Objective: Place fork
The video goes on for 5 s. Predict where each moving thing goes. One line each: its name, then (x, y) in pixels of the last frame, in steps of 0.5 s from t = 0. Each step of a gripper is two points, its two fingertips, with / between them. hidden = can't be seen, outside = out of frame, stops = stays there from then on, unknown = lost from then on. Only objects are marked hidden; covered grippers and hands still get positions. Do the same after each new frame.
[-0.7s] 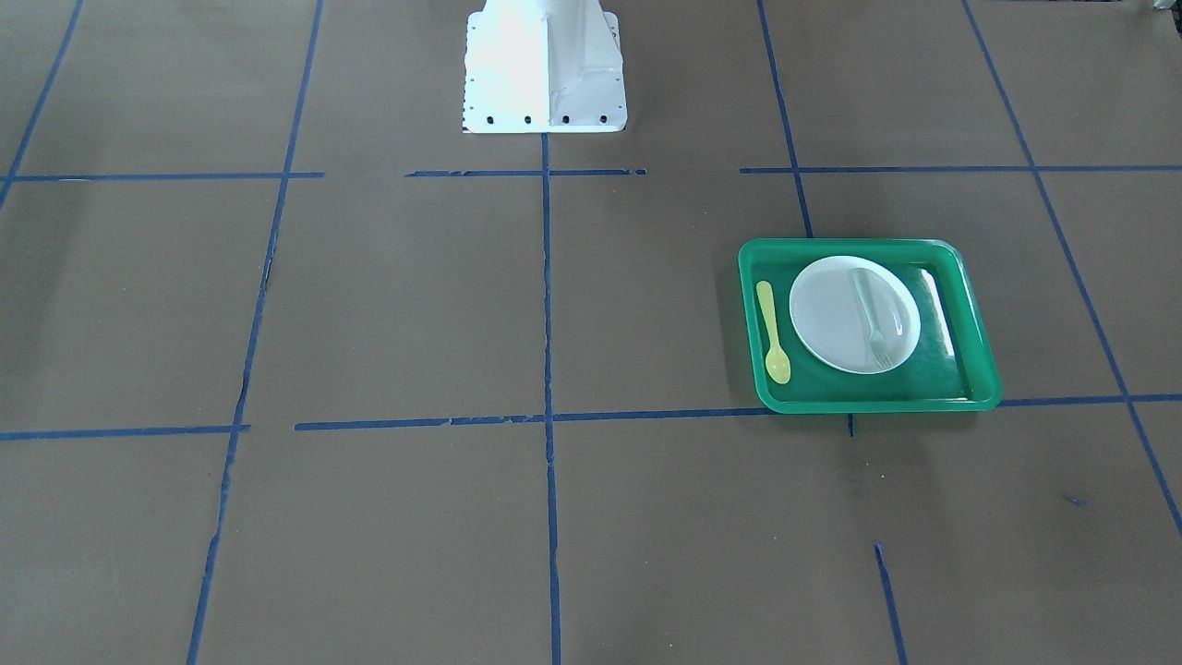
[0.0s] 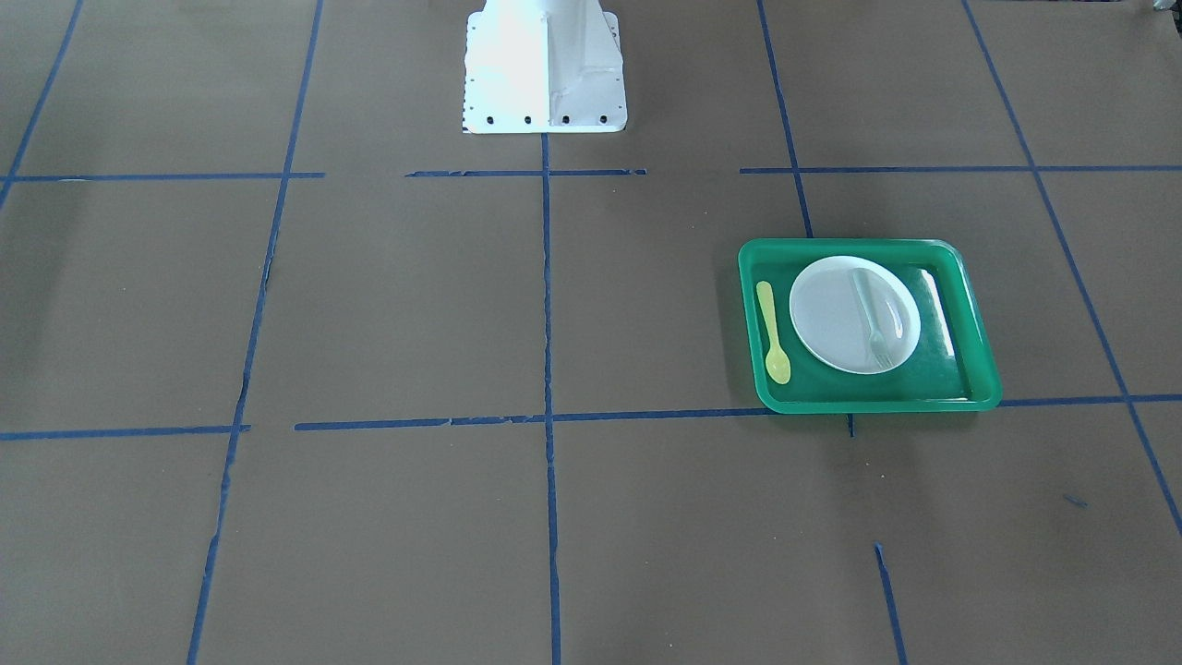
pale translucent plastic fork: (870, 316) (870, 316) (870, 316) (870, 316) (870, 316) (870, 316) (870, 315) (873, 310) (898, 306) (942, 302) (954, 308)
black robot gripper: outside outside (933, 301)/(999, 305) (907, 303)/(970, 307) (859, 306)/(914, 312) (856, 313)/(895, 316) (860, 316)/(884, 318) (864, 309)/(881, 311) (892, 304)/(905, 306) (936, 299)/(949, 301) (951, 305)/(971, 307)

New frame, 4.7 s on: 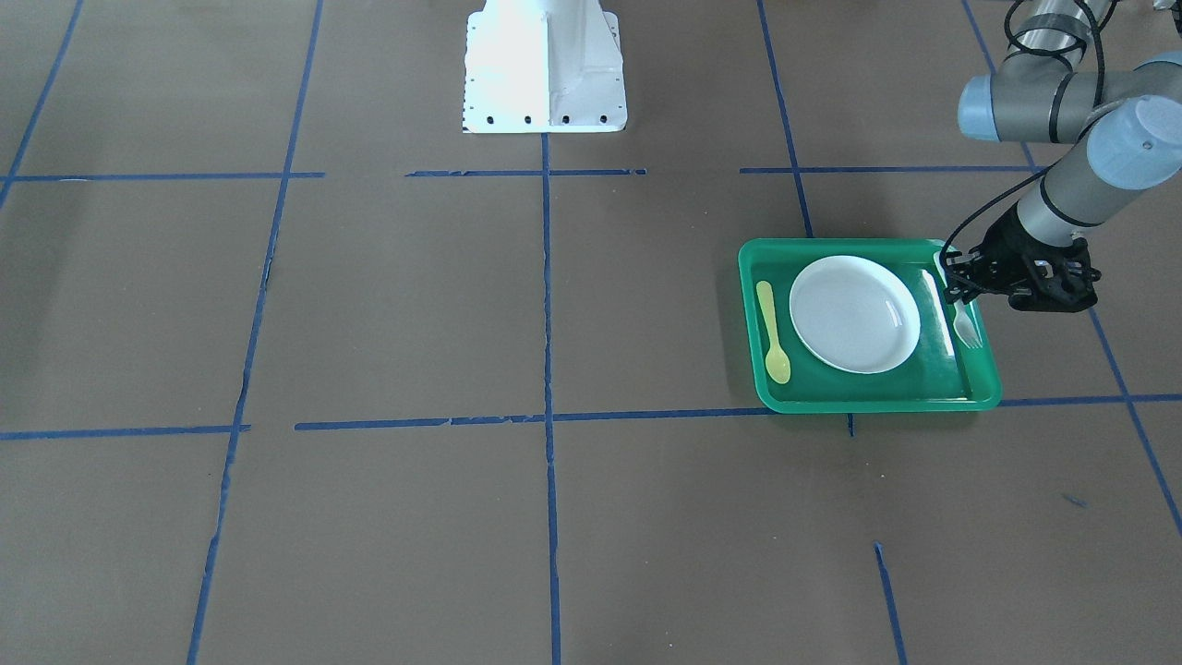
pale translucent plastic fork: (957, 301) (952, 312) (947, 323) stops
black robot gripper: (951, 297)/(964, 299) (950, 309)/(975, 311) (950, 320)/(987, 322) (981, 323)/(1029, 325) (1107, 299)/(1162, 304) outside outside outside outside outside outside

